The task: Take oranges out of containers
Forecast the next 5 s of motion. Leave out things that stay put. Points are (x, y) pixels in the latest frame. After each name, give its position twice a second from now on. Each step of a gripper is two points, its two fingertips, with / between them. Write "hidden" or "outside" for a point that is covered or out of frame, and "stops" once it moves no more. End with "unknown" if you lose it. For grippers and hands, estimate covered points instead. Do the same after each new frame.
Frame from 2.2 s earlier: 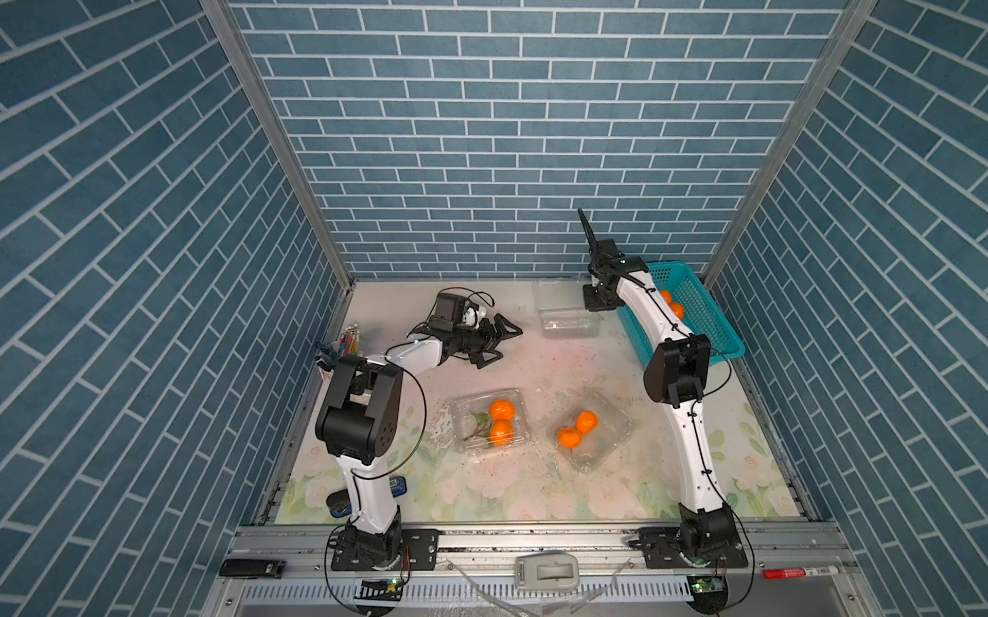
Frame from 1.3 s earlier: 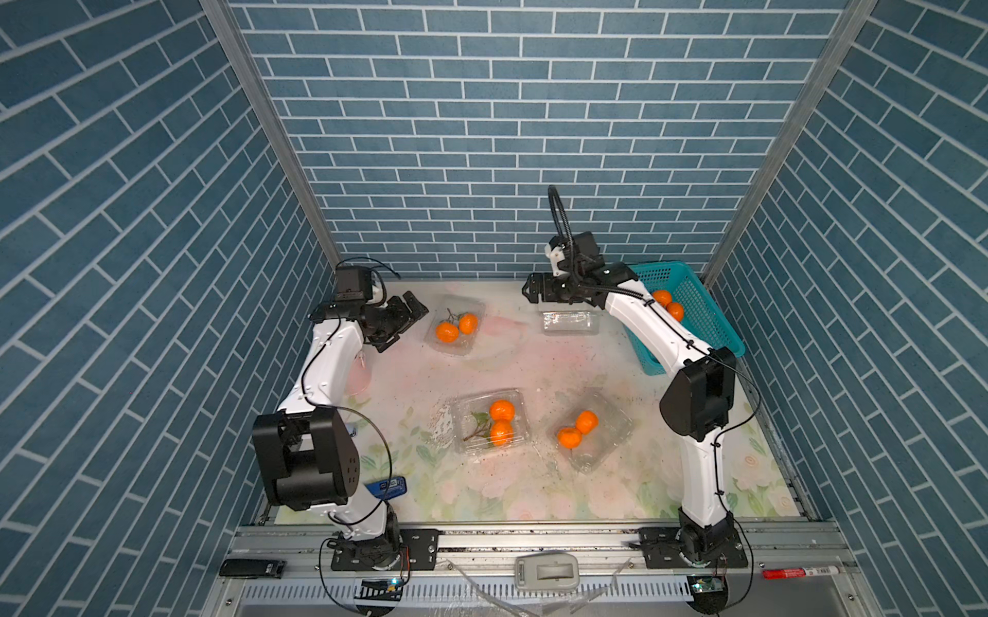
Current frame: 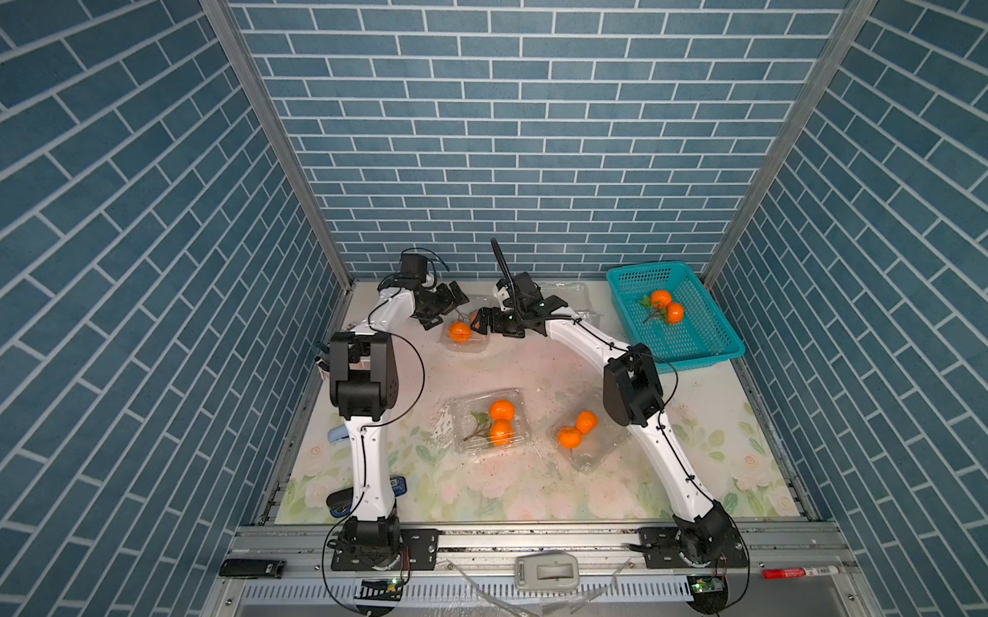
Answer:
clear plastic clamshell container: (468, 324) (485, 330) stops
orange with leafy stem: (459, 332) (477, 333) (482, 344) (482, 344) (482, 344) (479, 344) (479, 338) stops
robot's left gripper: (443, 319)/(468, 300) (465, 317)/(489, 298) (464, 329)/(490, 312) (433, 327)/(460, 307) (443, 351)/(466, 328) (458, 355)/(478, 330) (462, 338)/(482, 314) (438, 341)/(460, 317) (429, 339)/(457, 319) (443, 336)/(472, 318) (451, 335)/(478, 318)
robot's right gripper: (470, 327)/(496, 330) (481, 339)/(503, 342) (486, 352)/(508, 355) (500, 309)/(527, 311) (500, 328)/(525, 329) (496, 338)/(520, 339) (498, 346)/(520, 348) (494, 354)/(519, 358) (500, 346)/(528, 350) (510, 344)/(532, 350) (508, 327)/(524, 334)

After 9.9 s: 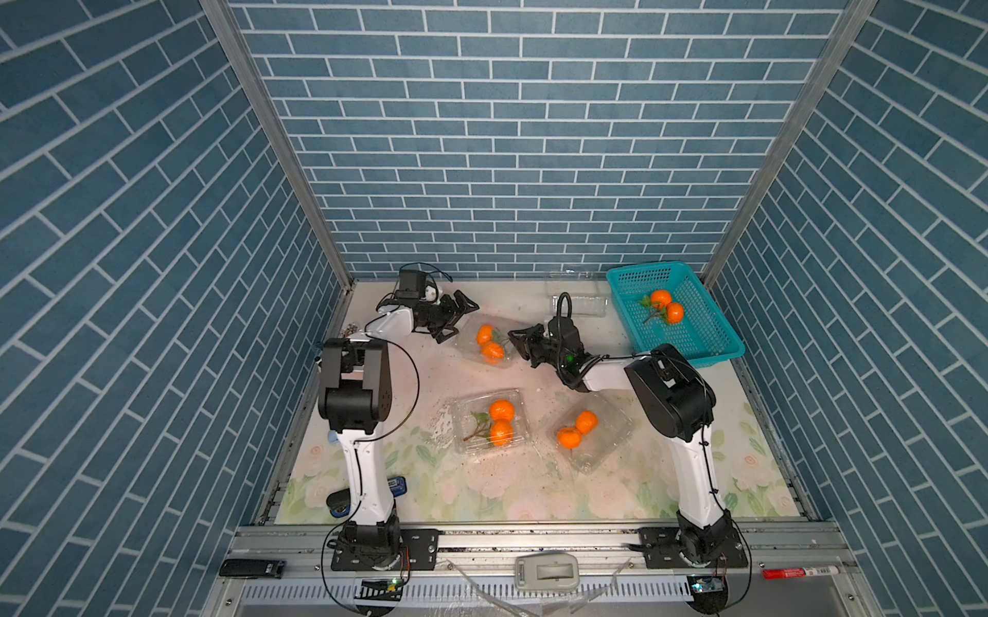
clear plastic clamshell container: (489, 339) (500, 320) (508, 314) (504, 310) (498, 311) (498, 312) (496, 312) (492, 313) (484, 314) stops
orange with leafy stem: (485, 333) (498, 313) (509, 308) (506, 304) (499, 307) (500, 306) (497, 305) (491, 308) (483, 310) stops
orange with leafy stem: (492, 352) (501, 330) (509, 322) (503, 318) (496, 320) (497, 320) (493, 319) (490, 323) (481, 324) stops
robot's left gripper: (459, 329)/(478, 306) (450, 325)/(467, 300) (459, 324)/(473, 299) (475, 334)/(486, 310) (477, 336)/(485, 313) (478, 336)/(484, 318) (479, 335)/(484, 317) (479, 338)/(484, 319) (479, 338)/(484, 320) (478, 341)/(483, 323) (475, 351)/(481, 335)
robot's right gripper: (510, 332)/(511, 337) (522, 316)/(523, 320) (529, 305)/(528, 308) (525, 302)/(524, 305) (518, 304)/(517, 307) (519, 306)/(518, 308) (516, 304)/(515, 307) (509, 307)/(509, 309) (500, 304)/(499, 307) stops

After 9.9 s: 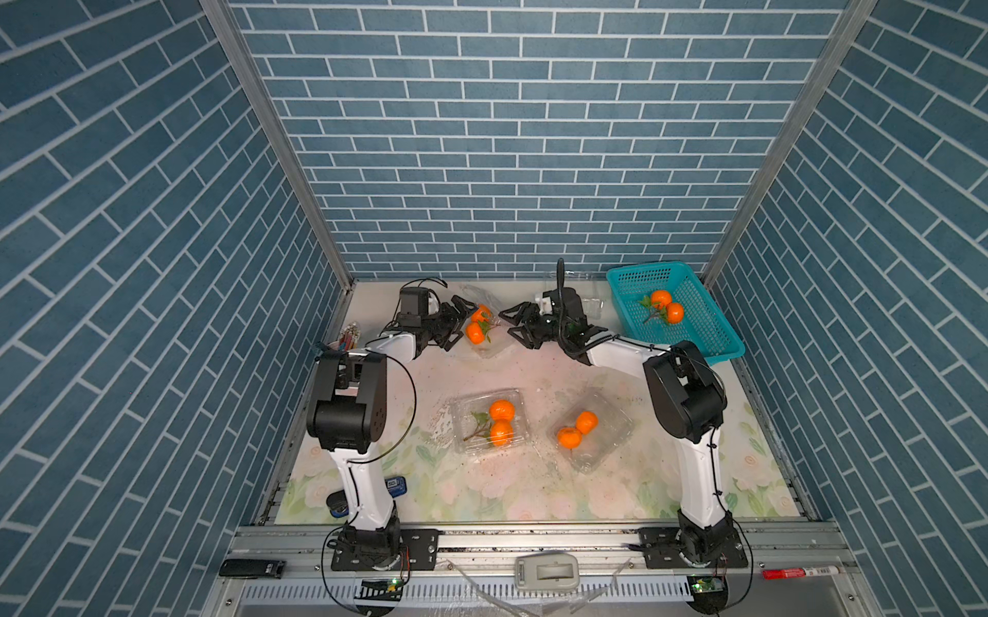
clear plastic clamshell container: (482, 322) (485, 325) (489, 327) (491, 328) (490, 326) (491, 330) (497, 329) (508, 314) (511, 313) (504, 312) (502, 312)
orange with leafy stem: (482, 316) (484, 318) (486, 320) (486, 321) (481, 322) (479, 333) (484, 339) (495, 323) (500, 322) (493, 322) (491, 322)
orange with leafy stem: (476, 333) (479, 336) (483, 338) (484, 340) (481, 342) (488, 348) (503, 347) (513, 333) (517, 333) (509, 332) (506, 332)
robot's left gripper: (463, 331)/(477, 306) (466, 325)/(482, 301) (474, 313)/(497, 292) (459, 327)/(485, 307) (454, 335)/(476, 312) (452, 334)/(471, 309) (455, 335)/(472, 310) (456, 334)/(473, 308) (464, 336)/(482, 311) (472, 344)/(489, 319) (476, 339)/(492, 314)
robot's right gripper: (500, 314)/(508, 329) (510, 314)/(525, 329) (527, 320)/(551, 333) (515, 330)/(537, 339) (512, 346)/(529, 352) (514, 342)/(520, 343) (528, 324)/(531, 324) (536, 312)/(541, 312) (524, 311)/(544, 313) (513, 313)/(531, 318) (513, 299)/(535, 302)

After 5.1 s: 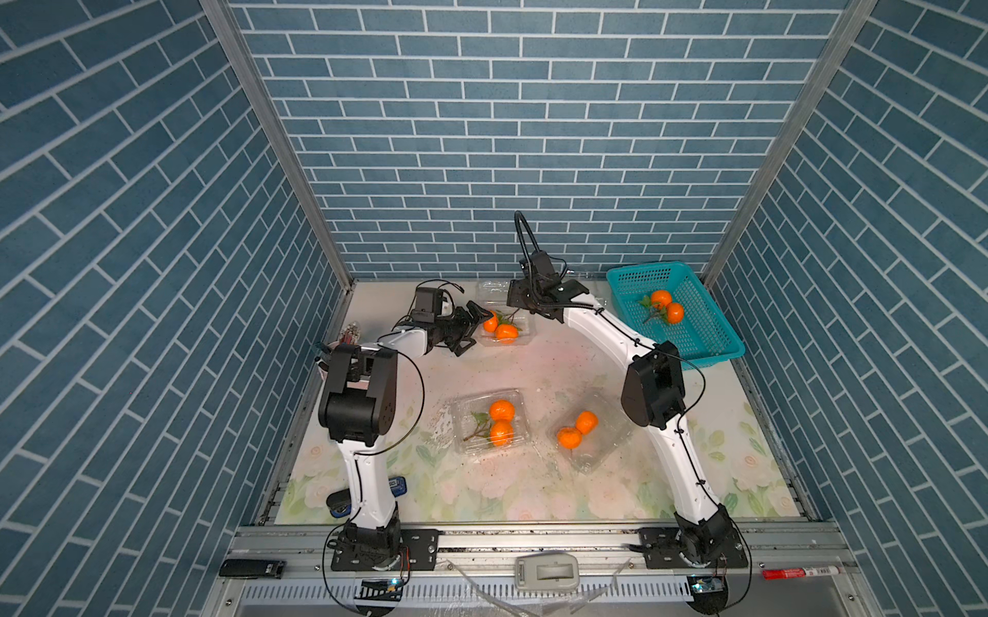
orange with leafy stem: (491, 322) (491, 322) (491, 322) (492, 319) (494, 327) (494, 327) (494, 327) (494, 328) (496, 329) (497, 327) (506, 306)
robot's right gripper: (510, 293)/(531, 297) (502, 311)/(520, 315) (501, 308)/(514, 313) (503, 314)/(514, 319) (502, 310)/(516, 317) (502, 314)/(519, 320) (504, 329)/(524, 332) (498, 329)/(519, 333) (499, 337)/(518, 340) (500, 335)/(518, 338) (512, 316)/(529, 320)

